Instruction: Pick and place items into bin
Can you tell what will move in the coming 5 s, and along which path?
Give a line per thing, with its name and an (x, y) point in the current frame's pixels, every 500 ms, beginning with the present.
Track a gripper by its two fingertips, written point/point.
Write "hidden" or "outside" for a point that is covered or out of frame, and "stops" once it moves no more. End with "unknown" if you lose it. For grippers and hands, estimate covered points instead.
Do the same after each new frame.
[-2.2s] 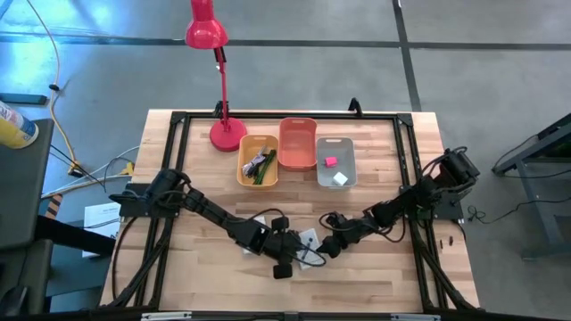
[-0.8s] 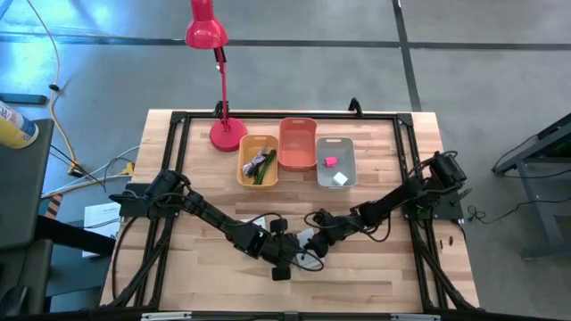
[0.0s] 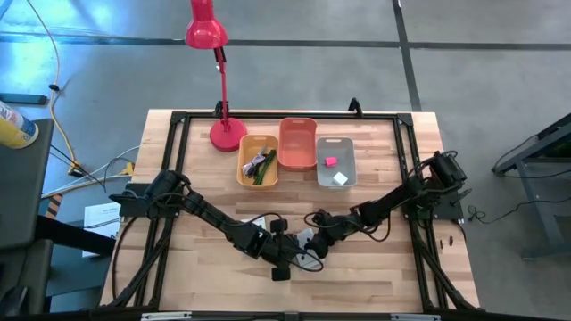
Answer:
white notepad with pen drawing: (306, 249) (305, 249) (305, 249) (304, 245) (297, 228) (300, 185) (309, 147) (305, 137) (301, 136) (301, 138) (299, 142)
robot's left gripper: (294, 247)/(294, 254) (296, 248)/(296, 255) (296, 240)/(297, 247) (276, 211)/(277, 219) (249, 191)/(250, 198) (244, 194)/(245, 201) (236, 200)/(237, 206) (219, 180)/(223, 185) stops
robot's right gripper: (305, 247)/(308, 244) (304, 247)/(306, 245) (302, 247)/(304, 245) (300, 245)/(301, 244) (292, 228)/(293, 227) (298, 183)/(298, 182) (307, 142)/(308, 142) (302, 125)/(304, 125) (299, 133)/(301, 133) stops

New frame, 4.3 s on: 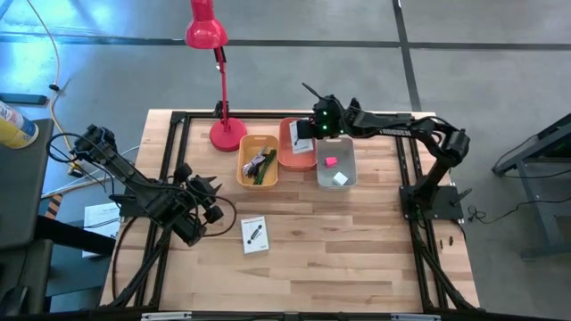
white notepad with pen drawing: (254, 235) (254, 235) (254, 235) (254, 235) (254, 235) (254, 235) (254, 235) (260, 232) (264, 231) stops
robot's left gripper: (217, 178)/(221, 184) (217, 178)/(221, 184) (217, 179)/(221, 184) (222, 204)/(224, 211) (226, 228)/(226, 235) (230, 237)/(231, 244) (241, 239)/(242, 245) (247, 234)/(248, 240) (250, 232)/(251, 239) (255, 232)/(256, 238) (255, 233)/(255, 240)
robot's right gripper: (298, 133)/(301, 133) (298, 131)/(302, 132) (297, 133)/(302, 133) (288, 147)/(291, 144) (286, 199)/(289, 195) (277, 230)/(280, 225) (274, 232)/(278, 229) (271, 235)/(278, 231) stops

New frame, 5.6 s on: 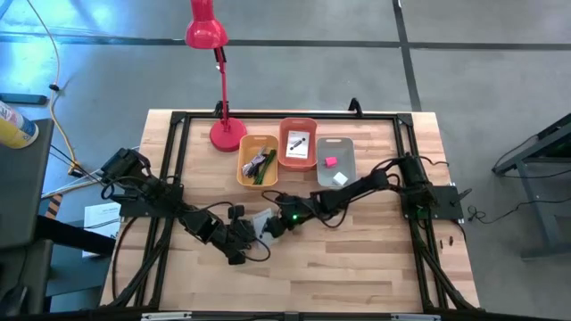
white notepad with pen drawing: (264, 227) (264, 227) (263, 227) (263, 228) (262, 224) (263, 210) (274, 176) (293, 146) (309, 133) stops
robot's left gripper: (254, 233)/(254, 239) (255, 232)/(255, 239) (254, 234)/(254, 241) (252, 234)/(253, 240) (240, 236)/(240, 242) (238, 236)/(239, 243) (239, 236)/(240, 242) stops
robot's right gripper: (265, 230)/(270, 227) (267, 227)/(270, 226) (267, 226)/(269, 226) (267, 227)/(268, 226) (266, 223)/(267, 222) (265, 214)/(266, 213) (275, 179)/(276, 178) (297, 146)/(298, 145) (309, 130)/(311, 130) (309, 137)/(311, 137) (309, 135)/(311, 135)

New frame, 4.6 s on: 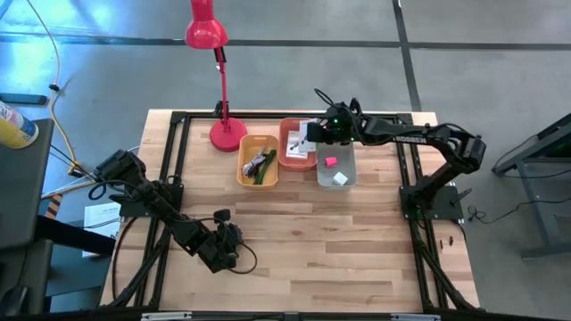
white notepad with pen drawing: (310, 136) (307, 137) (305, 138) (302, 139) (298, 146) stops
robot's left gripper: (241, 233)/(241, 239) (241, 233)/(242, 239) (241, 233)/(242, 239) (241, 231)/(242, 237) (241, 231)/(242, 237) (240, 230)/(241, 237) (244, 233)/(245, 240) (260, 210)/(260, 216) (281, 180)/(282, 187) (272, 158)/(274, 165) (251, 164)/(252, 172)
robot's right gripper: (309, 136)/(311, 136) (307, 135)/(309, 135) (305, 136)/(306, 136) (301, 140)/(303, 141) (298, 137)/(302, 138) (298, 138)/(303, 139) (299, 130)/(303, 130) (310, 134)/(313, 129) (322, 159)/(323, 152) (332, 167)/(334, 160) (338, 174)/(339, 165)

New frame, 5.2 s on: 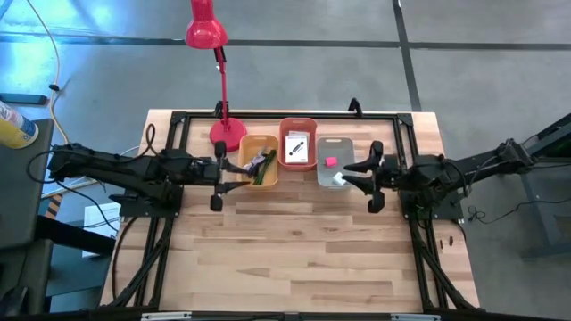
robot's left gripper: (252, 173)/(251, 181) (243, 167)/(242, 174) (225, 169)/(225, 176) (215, 166)/(215, 174) (216, 168)/(216, 176) (218, 172)/(218, 180) (222, 176)/(223, 184) (225, 179)/(225, 186) stops
robot's right gripper: (342, 176)/(342, 168) (343, 181)/(342, 173) (355, 182)/(354, 175) (366, 182)/(365, 175) (367, 177)/(366, 171) (362, 177)/(362, 172) (360, 172)/(362, 166) (356, 176)/(358, 169) (355, 183)/(356, 176) stops

